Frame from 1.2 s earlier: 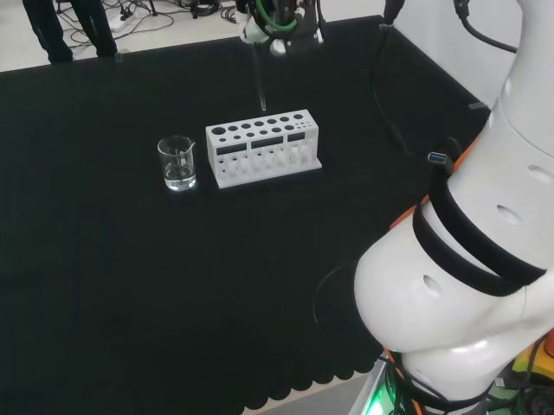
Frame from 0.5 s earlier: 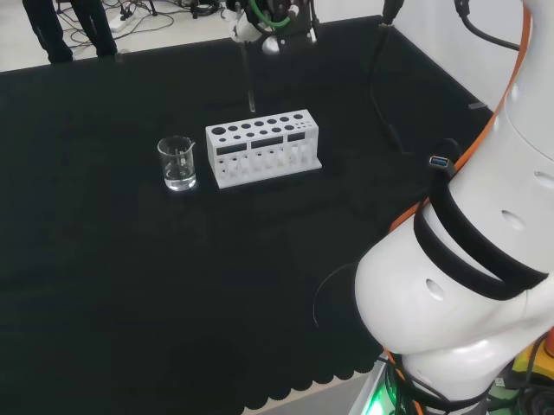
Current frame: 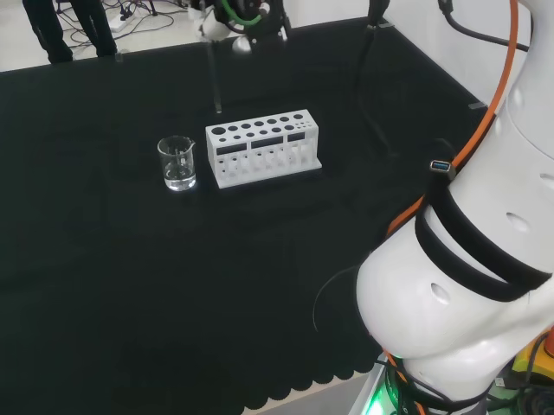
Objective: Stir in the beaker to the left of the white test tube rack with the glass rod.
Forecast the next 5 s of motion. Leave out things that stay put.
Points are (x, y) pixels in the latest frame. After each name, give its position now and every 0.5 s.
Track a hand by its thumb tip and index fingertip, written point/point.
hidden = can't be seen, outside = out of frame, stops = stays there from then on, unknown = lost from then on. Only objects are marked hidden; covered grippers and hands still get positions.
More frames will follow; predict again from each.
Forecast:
glass stirring rod: (211, 58) (183, 69) (169, 79) (162, 87) (161, 96) (164, 112) (172, 124) (176, 126) (171, 130) (166, 133) (169, 124)
robot hand: (209, 35)/(202, 35) (181, 46)/(173, 45) (167, 55)/(159, 54) (159, 63)/(151, 62) (158, 72)/(150, 72) (163, 90)/(155, 90) (171, 104)/(162, 103) (174, 105)/(165, 104) (169, 108)/(161, 108) (164, 112)/(156, 112) (168, 102)/(160, 102)

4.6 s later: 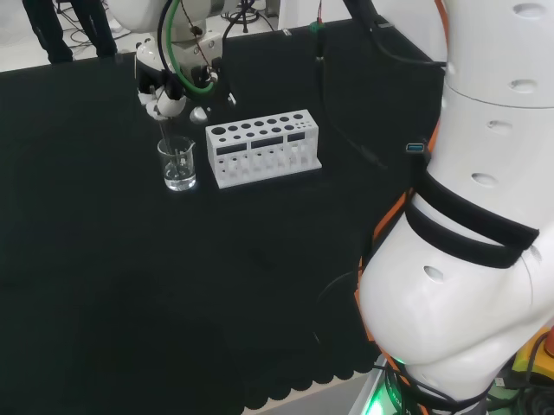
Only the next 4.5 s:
glass stirring rod: (164, 134) (171, 121) (179, 123) (171, 129) (174, 126) (177, 123) (177, 125) (168, 123) (169, 119) (177, 117)
robot hand: (163, 112)/(155, 112) (170, 99)/(162, 99) (179, 101)/(171, 101) (170, 106)/(161, 106) (173, 104)/(165, 104) (177, 101)/(169, 101) (176, 103)/(168, 103) (167, 101)/(158, 101) (169, 96)/(161, 96) (178, 93)/(171, 93)

